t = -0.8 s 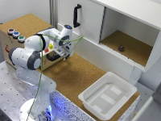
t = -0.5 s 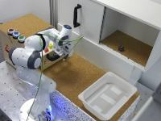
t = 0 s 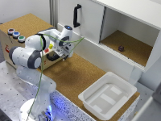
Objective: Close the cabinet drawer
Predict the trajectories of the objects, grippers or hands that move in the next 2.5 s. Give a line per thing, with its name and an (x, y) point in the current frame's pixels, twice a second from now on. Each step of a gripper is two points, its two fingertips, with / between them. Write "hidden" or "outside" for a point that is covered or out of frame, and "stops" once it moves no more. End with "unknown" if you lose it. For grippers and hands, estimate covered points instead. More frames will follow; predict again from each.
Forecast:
wooden drawer with black handle: (48, 55) (49, 55) (48, 55) (48, 54) (47, 54) (43, 51)
gripper: (66, 57)/(59, 52) (64, 56)/(62, 54) (63, 55)/(62, 54) (63, 54)/(62, 53) (62, 54)/(60, 53) (57, 52)/(56, 51)

